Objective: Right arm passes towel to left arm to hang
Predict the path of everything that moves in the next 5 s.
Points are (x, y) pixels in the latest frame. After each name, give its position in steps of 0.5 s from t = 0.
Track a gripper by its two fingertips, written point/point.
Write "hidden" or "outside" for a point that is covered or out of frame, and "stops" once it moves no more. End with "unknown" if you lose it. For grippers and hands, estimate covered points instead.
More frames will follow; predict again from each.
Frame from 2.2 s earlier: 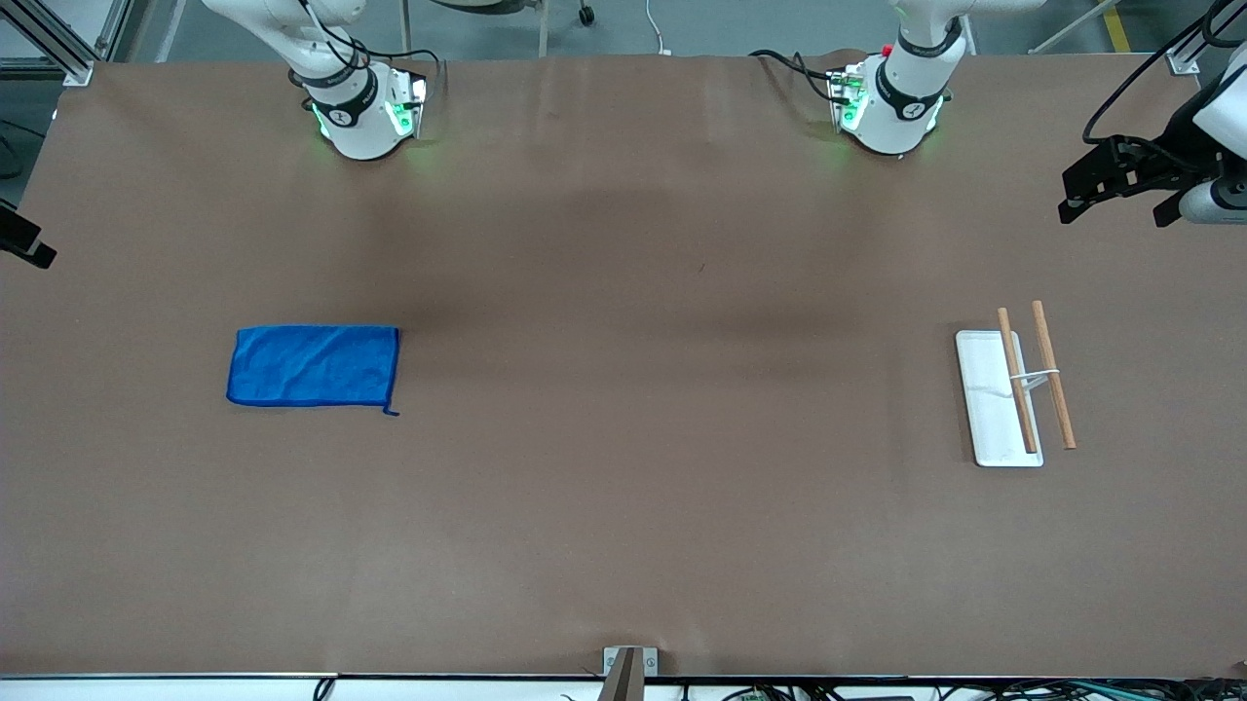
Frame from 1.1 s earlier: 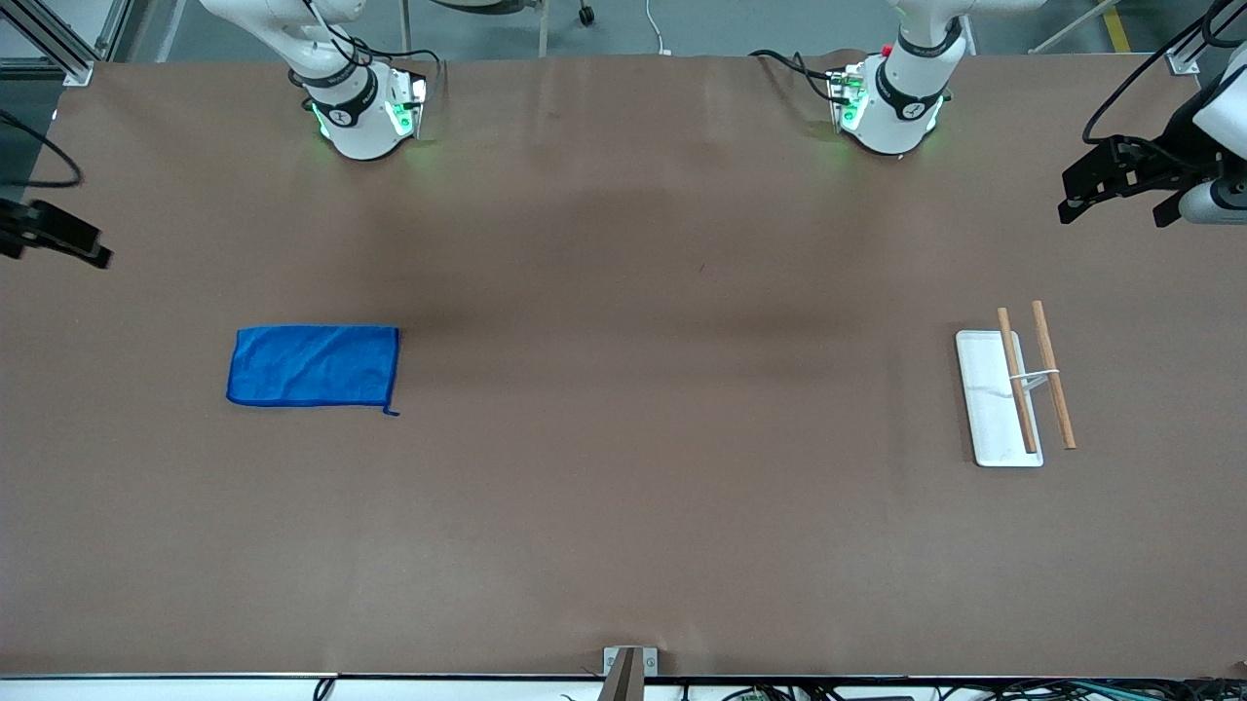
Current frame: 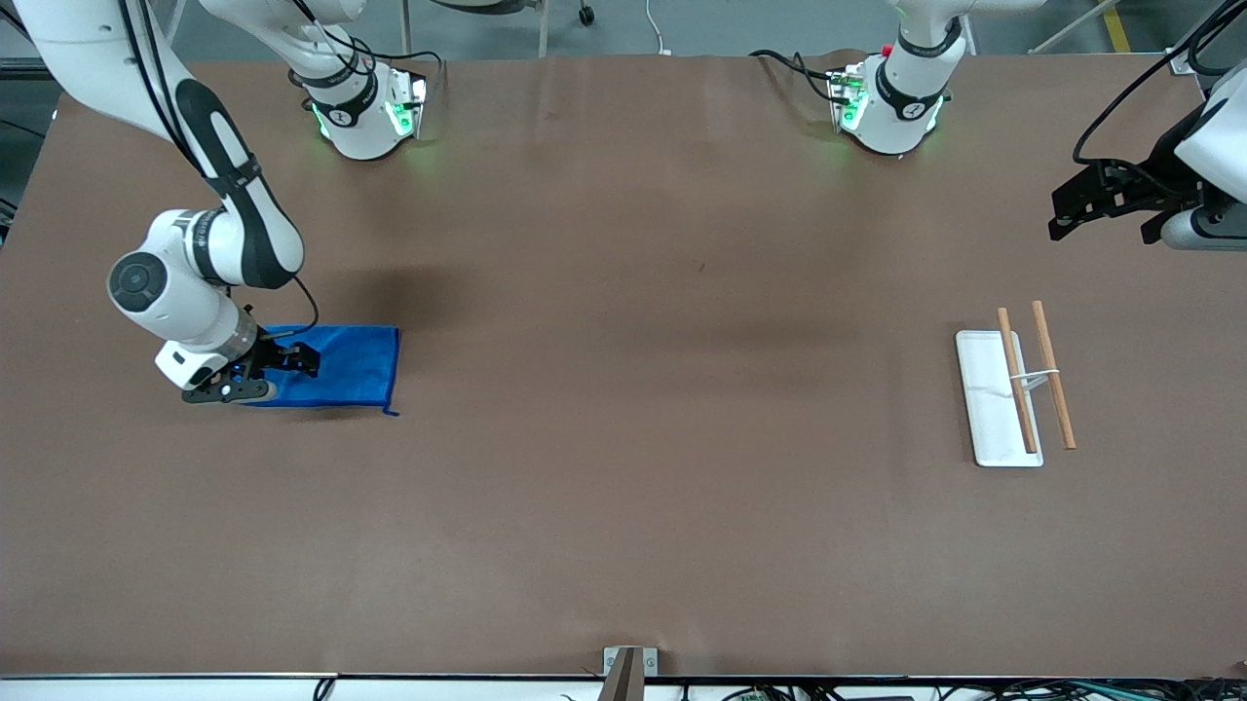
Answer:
blue towel: (314, 366) (314, 366) (317, 368) (323, 368) (344, 375) (419, 383) (550, 343) (660, 279) (720, 236) (740, 223) (747, 213)
robot's left gripper: (1054, 233)/(1138, 236) (1052, 240)/(1136, 243) (1052, 240)/(1135, 243) (1048, 240)/(1131, 243) (1020, 241)/(1098, 247) (999, 246)/(1073, 254) (947, 214)/(1002, 239) (874, 184)/(897, 219) (838, 159)/(838, 194) (841, 174)/(821, 210) (782, 202)/(762, 238)
robot's right gripper: (260, 376)/(309, 372) (274, 369)/(318, 365) (291, 369)/(305, 368) (289, 363)/(293, 362) (310, 365)/(314, 365) (395, 377)/(397, 377) (533, 337)/(536, 336) (652, 261)/(654, 260) (723, 214)/(724, 213) (735, 204)/(737, 203) (745, 193)/(747, 192)

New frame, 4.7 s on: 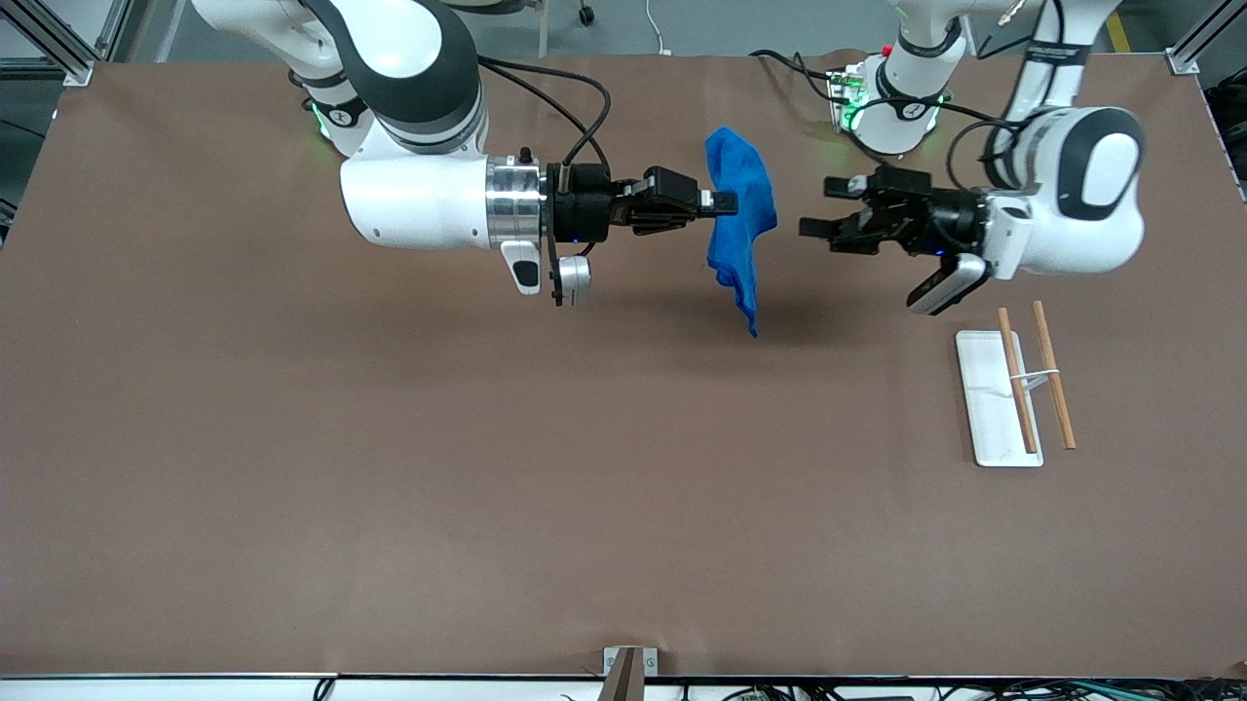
blue towel: (740, 222) (752, 204) (762, 189) (767, 191) (781, 222) (795, 256) (810, 290) (890, 318) (985, 344) (1066, 368) (1069, 379)
robot's left gripper: (824, 190)/(800, 226) (771, 209)/(751, 245) (795, 217)/(763, 256) (780, 226)/(766, 246) (771, 234)/(770, 235) (779, 240)/(778, 242) (824, 255)/(823, 256) (933, 278)/(934, 279) (1085, 302)/(1086, 302) (1139, 350)/(1141, 350) (1148, 378)/(1150, 378)
robot's right gripper: (736, 204)/(737, 202) (760, 175)/(761, 174) (763, 173)/(764, 171) (763, 175)/(764, 173) (765, 175)/(766, 173) (744, 198)/(758, 186) (595, 319)/(631, 299) (381, 402)/(431, 392) (179, 409)/(242, 409) (46, 302)/(121, 307) outside/(47, 232)

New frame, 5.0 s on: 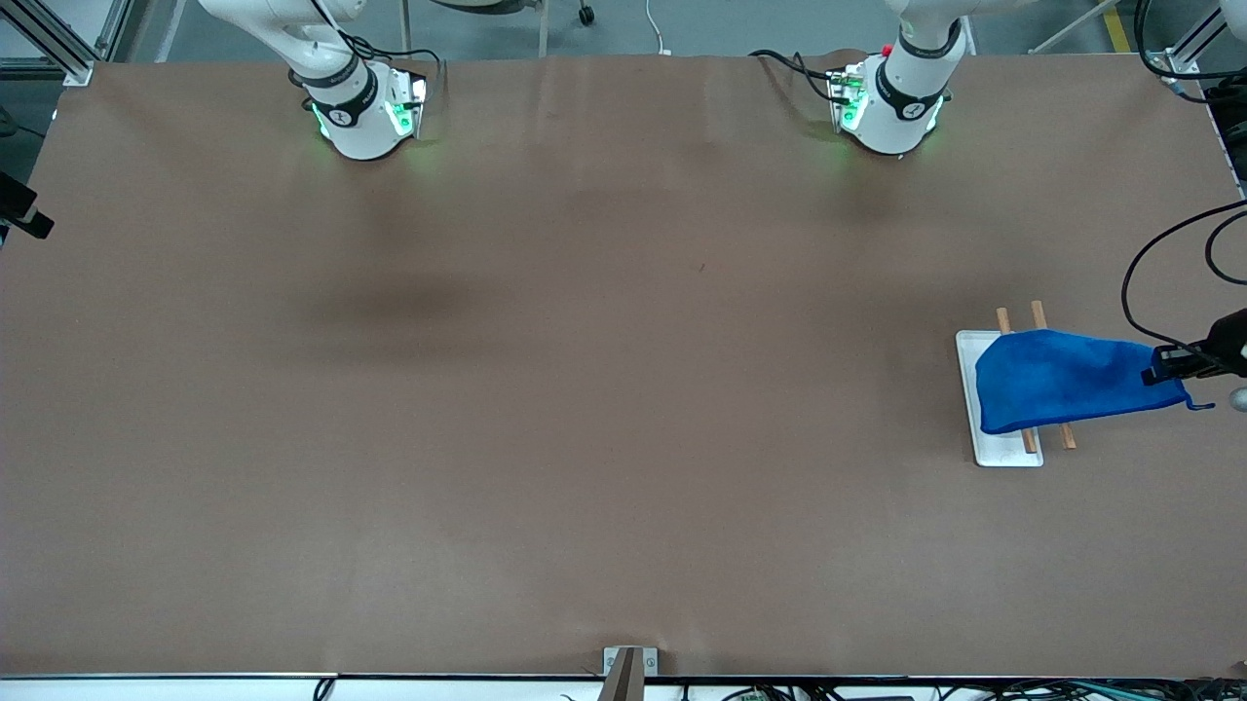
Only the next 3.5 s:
blue towel: (1070, 380) (1046, 382) (1022, 383) stops
robot's left gripper: (1145, 379)/(1148, 379) (1119, 385)/(1128, 385) (1127, 383)/(1176, 385) (1130, 360)/(1202, 364) (1104, 238)/(1189, 242) (1132, 194)/(1226, 200) (1100, 197)/(1189, 202) (1098, 198)/(1186, 203)
robot's right gripper: outside/(47, 232) outside/(32, 228) outside/(29, 232) stops

